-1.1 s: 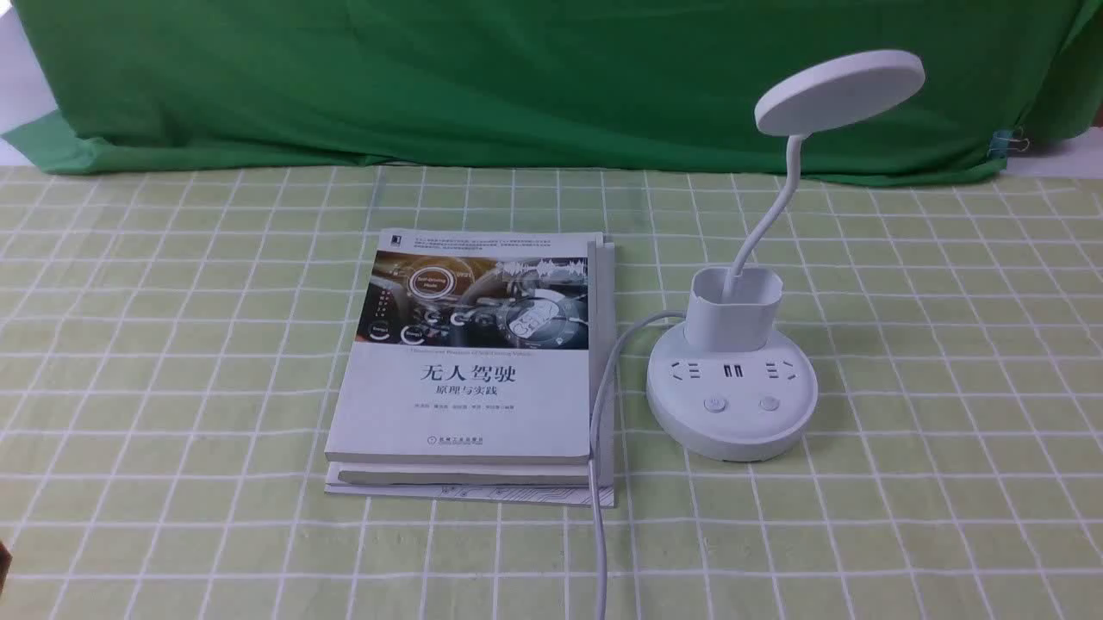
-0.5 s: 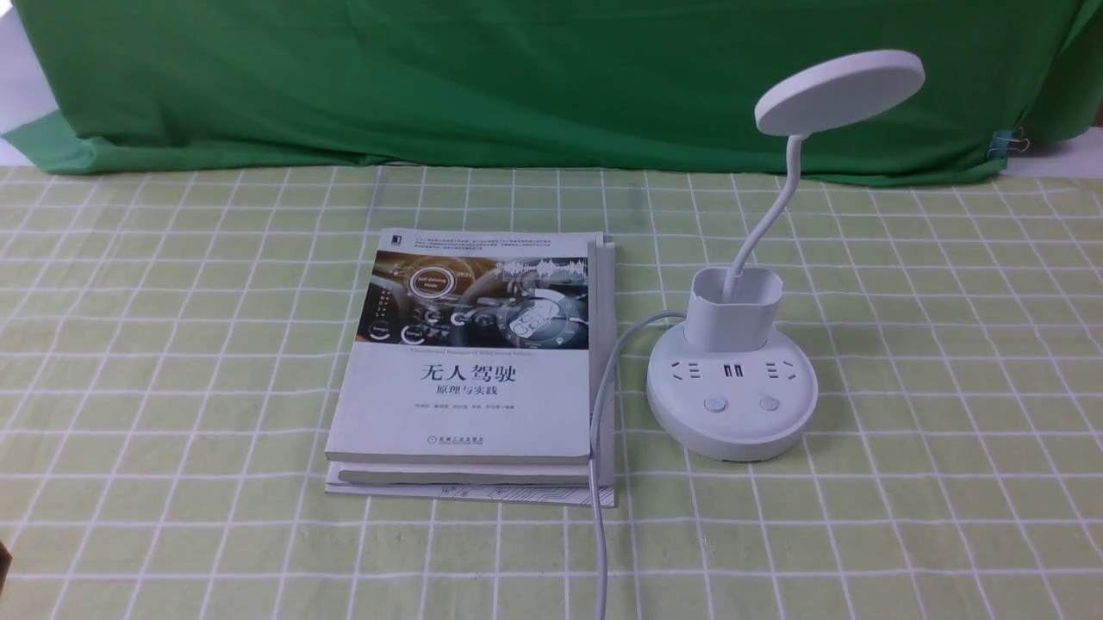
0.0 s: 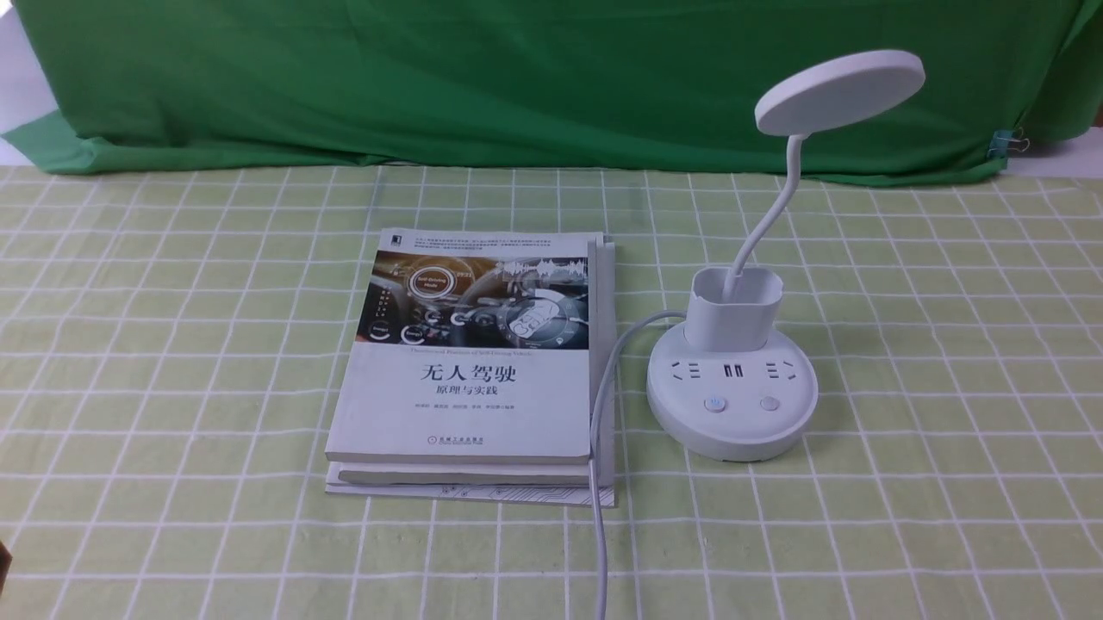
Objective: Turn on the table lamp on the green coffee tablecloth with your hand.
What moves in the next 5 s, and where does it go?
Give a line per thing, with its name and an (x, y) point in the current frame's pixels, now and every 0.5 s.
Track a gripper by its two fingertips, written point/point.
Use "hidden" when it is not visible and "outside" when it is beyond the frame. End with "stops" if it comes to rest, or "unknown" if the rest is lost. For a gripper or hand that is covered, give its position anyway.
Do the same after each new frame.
robot's right gripper: outside outside (1041, 482)/(1046, 481) (837, 403)/(841, 402) (766, 385)/(770, 384) (762, 390)/(765, 388) (760, 381)/(763, 380) (763, 393)/(766, 392) (766, 368)/(769, 366) (799, 402)/(803, 401) (932, 501)/(936, 499)

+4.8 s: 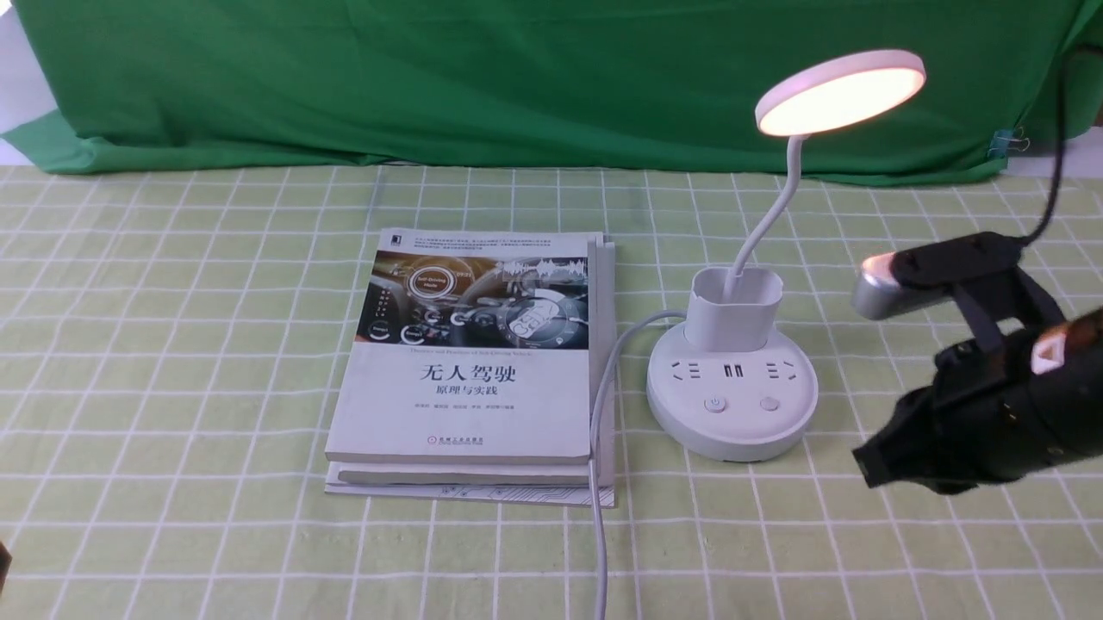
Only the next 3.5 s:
robot's right gripper: (877, 451)/(881, 449) (990, 469)/(999, 466) outside outside outside outside stops

